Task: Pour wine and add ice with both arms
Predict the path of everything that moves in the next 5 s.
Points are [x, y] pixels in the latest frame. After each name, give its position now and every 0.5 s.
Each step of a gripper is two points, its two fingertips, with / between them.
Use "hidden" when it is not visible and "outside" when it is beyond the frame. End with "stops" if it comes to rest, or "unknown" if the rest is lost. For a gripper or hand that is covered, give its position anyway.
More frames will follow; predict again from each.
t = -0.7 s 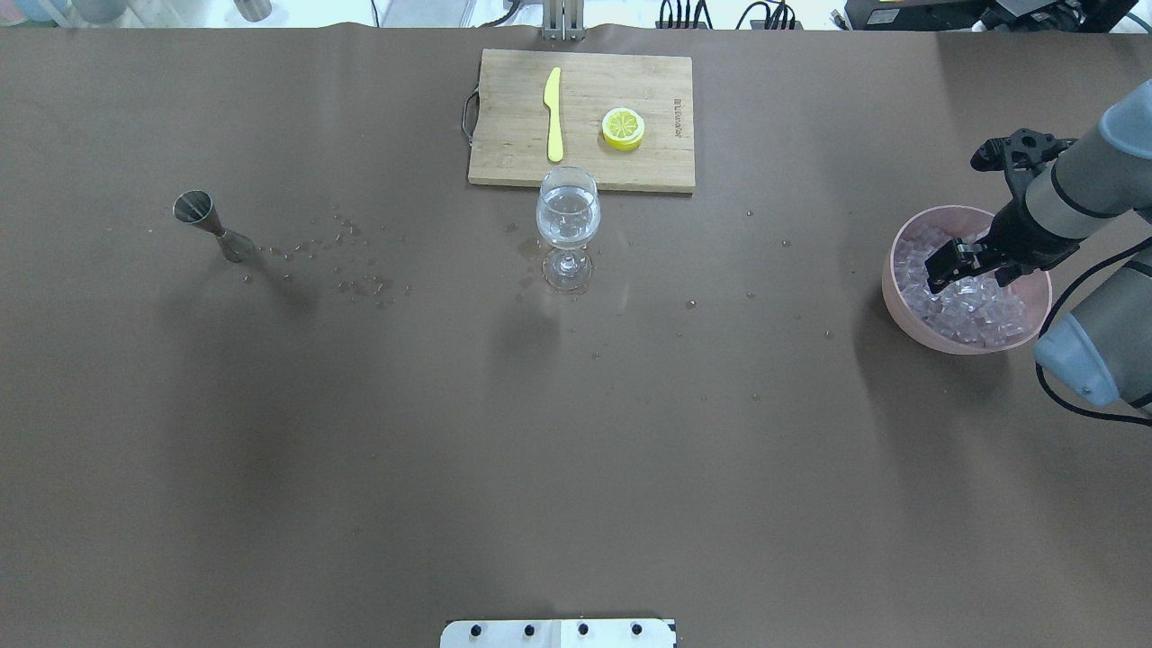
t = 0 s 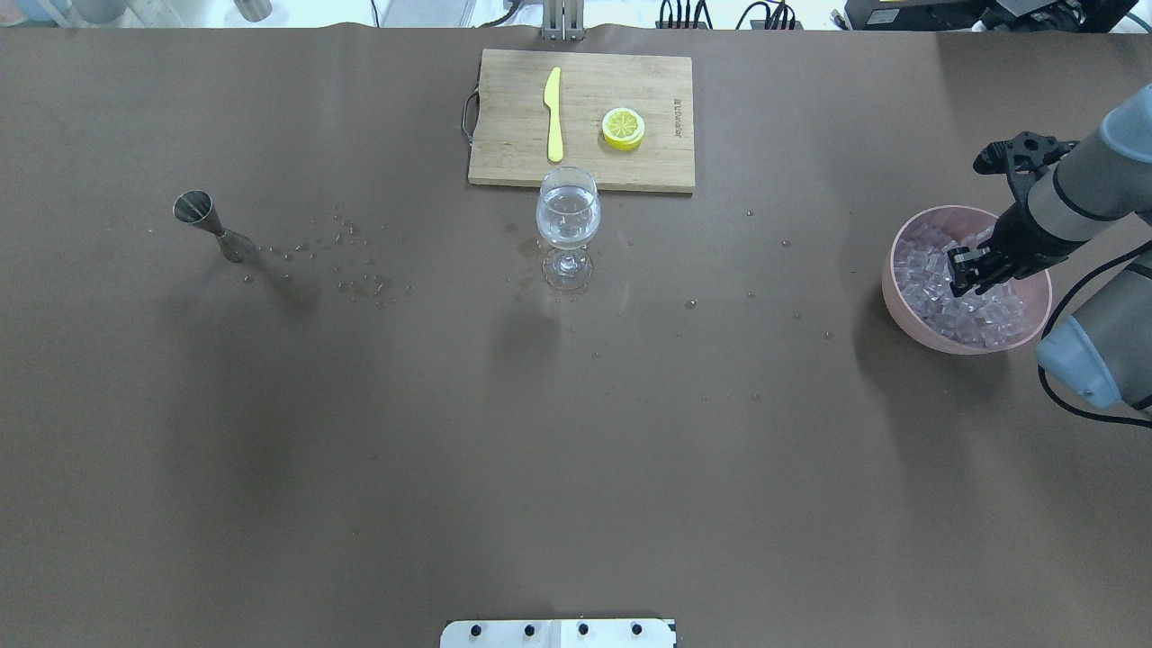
clear ice cube: [967, 290] [890, 246] [813, 202] [735, 170] [656, 175] [577, 179] [567, 208] stops
robot's right gripper: [953, 290]/[970, 288] [957, 245]/[975, 244] [836, 166]/[855, 168] [668, 176]/[687, 181] [570, 183]/[590, 186] [546, 179]/[566, 183] [533, 173]/[581, 182] [607, 128]/[679, 143] [835, 85]/[898, 102] [1041, 112]/[1114, 107] outside

